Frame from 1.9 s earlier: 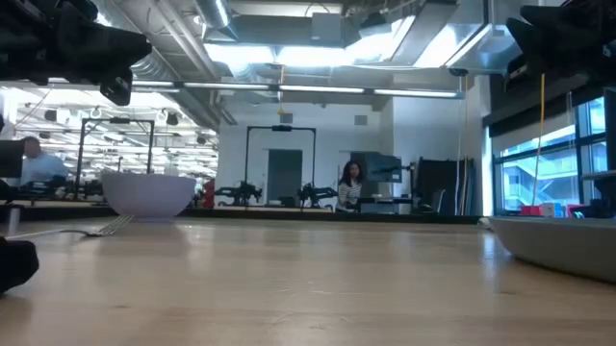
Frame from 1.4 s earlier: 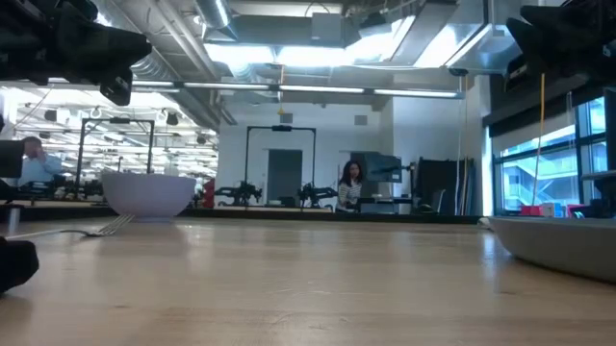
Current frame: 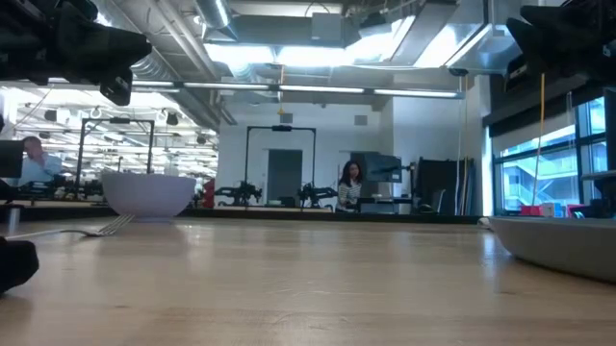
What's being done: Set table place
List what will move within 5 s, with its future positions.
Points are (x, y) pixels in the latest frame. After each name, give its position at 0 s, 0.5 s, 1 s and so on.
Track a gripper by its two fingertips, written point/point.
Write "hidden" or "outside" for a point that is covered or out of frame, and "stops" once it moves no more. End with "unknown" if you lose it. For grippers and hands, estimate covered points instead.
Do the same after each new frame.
robot's left gripper: (149, 47)/(145, 42) (149, 47)/(145, 42) (149, 47)/(145, 42) (151, 41)/(147, 36) (163, 46)/(161, 41) (164, 52)/(161, 45) (168, 80)/(166, 73) stops
robot's right gripper: (520, 15)/(508, 25) (520, 15)/(508, 25) (520, 15)/(508, 25) (522, 10)/(510, 19) outside outside outside (497, 60)/(494, 77) (529, 146)/(533, 162) (516, 124)/(514, 138) (555, 177)/(548, 186)

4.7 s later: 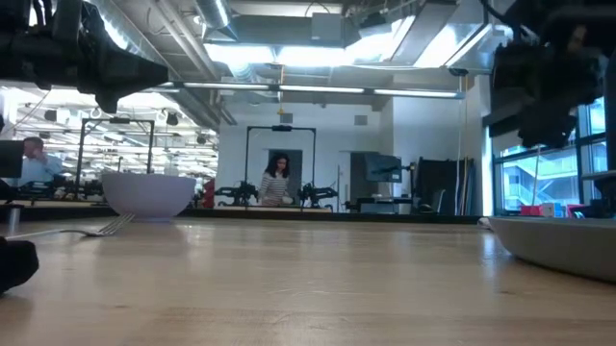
gray plate: (566, 245) (566, 245) (567, 245) (570, 246) (567, 181) (549, 234) (532, 251) (455, 243) (361, 231) (306, 229) (303, 237)
robot's left gripper: (168, 77)/(167, 73) (168, 78)/(167, 73) (167, 81)/(167, 78) (167, 80)/(167, 78) (167, 80)/(167, 79) (167, 80)/(167, 79) (167, 80)/(167, 79) (167, 79)/(167, 78) (168, 64)/(168, 63) stops
robot's right gripper: (527, 139)/(524, 152) (551, 189)/(547, 197) (570, 223)/(567, 227) (586, 221)/(582, 226) (581, 230)/(579, 234) (559, 227)/(559, 229) (564, 238)/(564, 239) (445, 159)/(445, 159) (363, 159)/(363, 159) (356, 231)/(357, 232) (332, 192)/(335, 196)

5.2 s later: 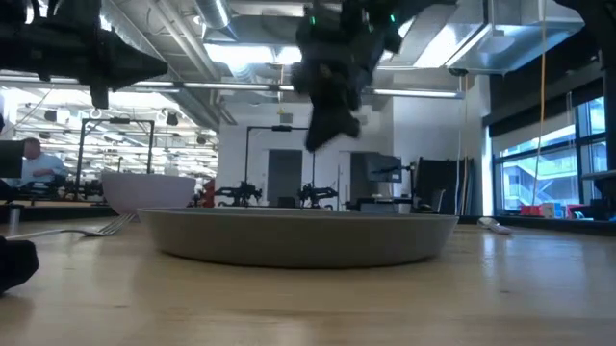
lavender bowl: (148, 195) (148, 195) (148, 195) (148, 195) (151, 189) (155, 181) (166, 163) (210, 118) (249, 133) (270, 160) (288, 172)
robot's left gripper: (167, 69)/(167, 68) (154, 53)/(155, 51) (153, 73)/(157, 68) (170, 125)/(176, 123) (173, 173)/(182, 172) (166, 199)/(172, 200) (189, 157)/(189, 157) (240, 94)/(241, 94) (269, 108)/(269, 107) (291, 150)/(291, 150) (303, 155)/(305, 149)
robot's right gripper: (307, 151)/(310, 156) (274, 30)/(275, 36) outside outside outside/(282, 4) outside/(282, 4) (290, 6)/(291, 12) outside outside/(332, 6) outside outside

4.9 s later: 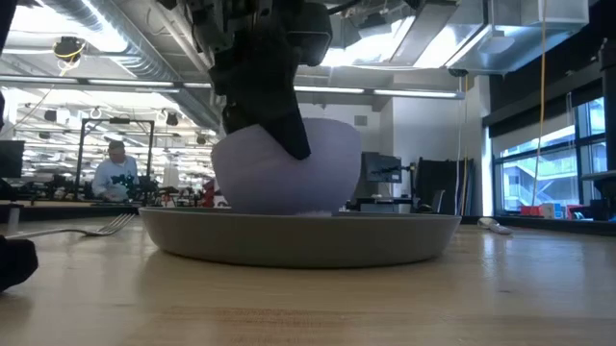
gray plate: (299, 237) (299, 237) (299, 237) (299, 237) (299, 237) (299, 237) (299, 237) (299, 237) (299, 237) (303, 237) (312, 236)
lavender bowl: (287, 171) (298, 182) (297, 183) (296, 183) (296, 183) (296, 183) (296, 183) (296, 183) (296, 183) (305, 183) (330, 184)
metal fork with red handle: (69, 231) (69, 231) (69, 231) (69, 231) (69, 231) (69, 230) (61, 213) (54, 197) (66, 168) (114, 184) (115, 234)
robot's left gripper: (300, 158)/(302, 153) (333, 116)/(340, 99) (329, 19)/(334, 8) (205, 21)/(214, 15) (111, 71)/(125, 64) (49, 185)/(74, 181) (59, 226)/(84, 224) (64, 239)/(73, 239) (104, 171)/(105, 171) (150, 186)/(151, 186) (144, 233)/(147, 233)
robot's right gripper: outside outside (451, 30)/(451, 37) (468, 49)/(464, 57) (462, 22)/(455, 34) outside/(519, 12) outside/(521, 9) outside/(521, 9) outside/(520, 8) outside/(521, 11) outside/(548, 3)

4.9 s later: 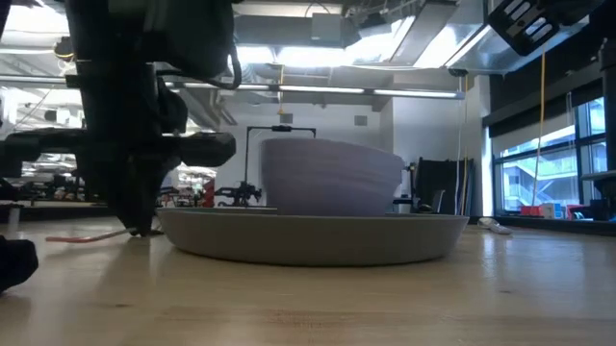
robot's left gripper: (143, 232)/(144, 232) (144, 226)/(157, 227) (191, 116)/(204, 109) (227, 58)/(235, 53) (229, 51)/(234, 48) (232, 54)/(234, 53) stops
robot's right gripper: outside/(538, 8) outside/(551, 1) (547, 79)/(536, 87) (470, 117)/(473, 120) (473, 189)/(479, 190) (463, 188)/(469, 189) (462, 188)/(467, 190) (459, 181)/(465, 183) (455, 180)/(469, 185) (454, 179)/(468, 184) (441, 168)/(455, 174)

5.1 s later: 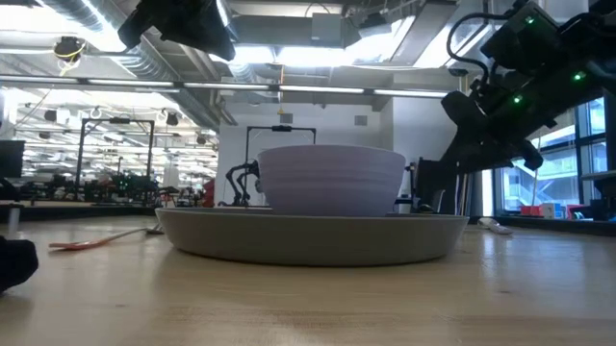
spoon with white handle: (494, 226) (494, 226) (494, 226) (494, 226) (494, 226) (494, 226) (494, 226) (494, 226) (494, 227) (477, 217) (418, 172)
robot's right gripper: (441, 167)/(455, 174) (438, 168)/(451, 173) (436, 164)/(448, 169) (451, 179)/(466, 182) (482, 192)/(499, 194) (485, 213)/(505, 214) (488, 229)/(509, 230) (481, 231)/(501, 234) (487, 234)/(493, 235) (476, 228)/(482, 228) (422, 154)/(425, 155)

